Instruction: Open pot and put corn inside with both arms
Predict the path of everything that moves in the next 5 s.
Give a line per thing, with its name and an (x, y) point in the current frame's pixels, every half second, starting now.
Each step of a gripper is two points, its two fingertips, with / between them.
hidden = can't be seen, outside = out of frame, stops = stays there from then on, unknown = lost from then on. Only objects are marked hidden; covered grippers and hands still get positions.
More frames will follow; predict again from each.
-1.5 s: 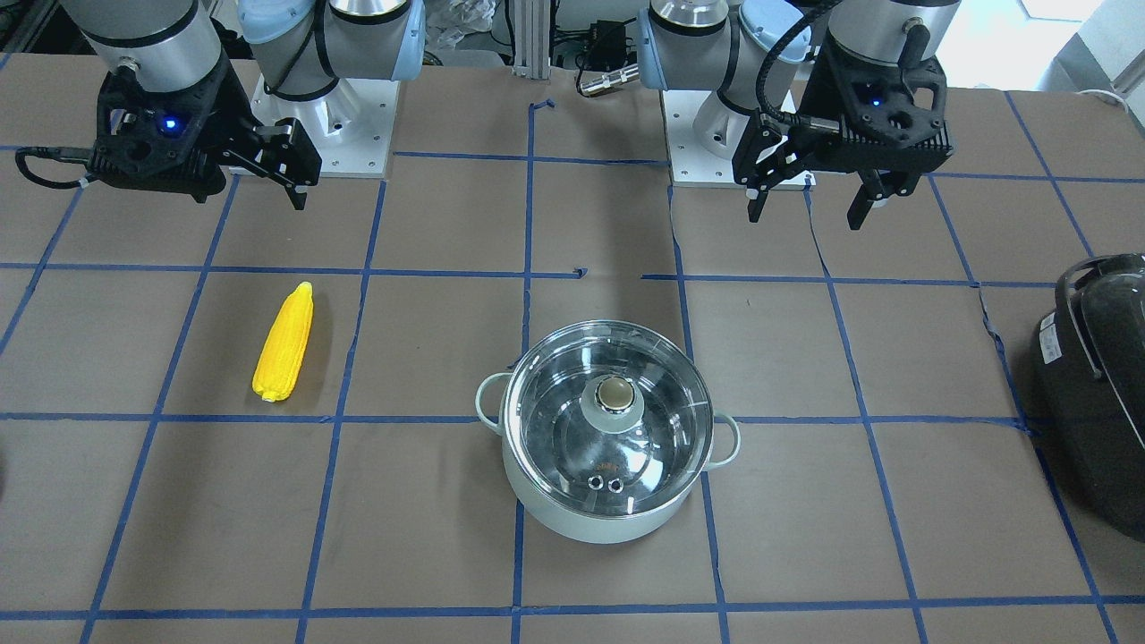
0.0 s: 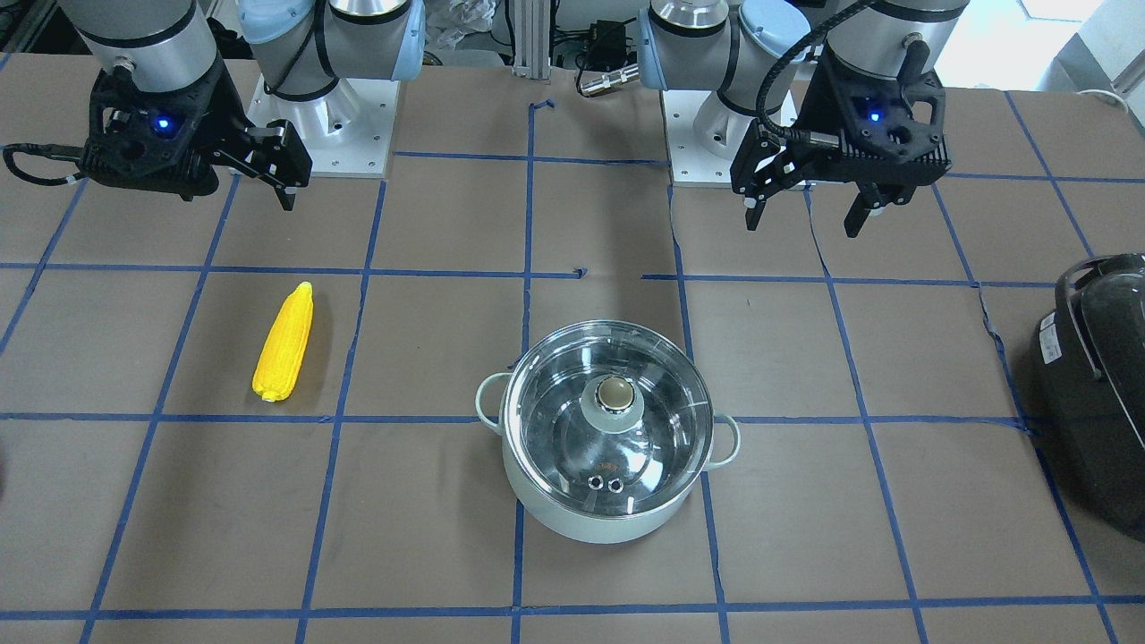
yellow corn cob: (283, 342) (283, 342) (283, 342) (283, 342) (283, 342) (283, 342) (283, 342) (283, 342) (286, 344) (284, 364) (341, 381)
glass pot lid with knob: (608, 415) (608, 415) (608, 415) (608, 415) (608, 415) (608, 415) (608, 415) (608, 415) (614, 412) (694, 399) (812, 401)
robot's left gripper: (843, 232)/(753, 226) (842, 232)/(752, 225) (810, 245)/(722, 245) (689, 340)/(606, 342) (653, 387)/(573, 391) (649, 395)/(571, 400) (643, 406)/(573, 410) (637, 404)/(578, 408) (627, 396)/(586, 399) (664, 370)/(620, 372) (847, 384)/(803, 386)
robot's right gripper: (287, 204)/(196, 195) (289, 206)/(197, 197) (288, 221)/(196, 212) (280, 263)/(191, 254) (279, 326)/(204, 314) (295, 357)/(229, 345) (323, 357)/(262, 347) (318, 356)/(257, 346) (307, 357)/(274, 351) (289, 376)/(259, 369) (344, 395)/(312, 387)

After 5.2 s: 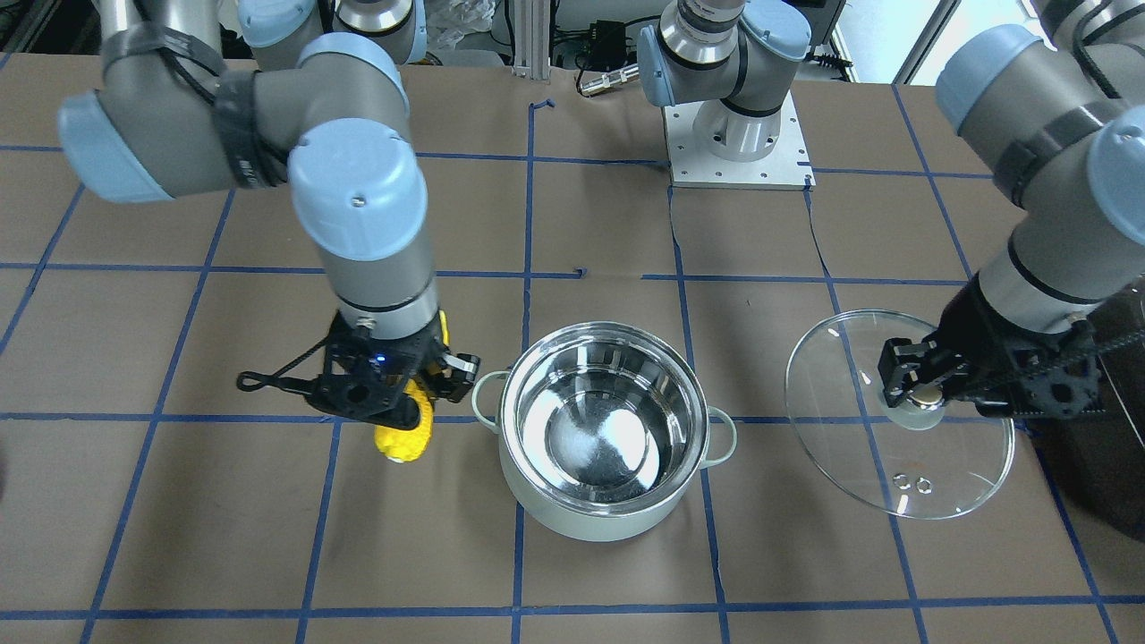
yellow corn cob: (413, 388) (482, 406) (551, 424) (594, 435) stops
glass pot lid with knob: (900, 413) (886, 411) (873, 408) (866, 407) (873, 409) stops
robot's left gripper: (927, 398)/(885, 399) (940, 413)/(903, 413) (904, 404)/(870, 404) (886, 399)/(853, 398) (901, 403)/(869, 404) (904, 403)/(872, 405) (913, 401)/(868, 405) (934, 384)/(869, 394) (887, 305)/(802, 319) (841, 226)/(749, 233) (821, 224)/(730, 225)
robot's right gripper: (431, 403)/(401, 396) (593, 449)/(563, 443) (616, 423)/(575, 416) (621, 403)/(543, 391) (496, 408)/(409, 390) (335, 334)/(239, 324) (303, 254)/(209, 250) (306, 240)/(212, 237) stops

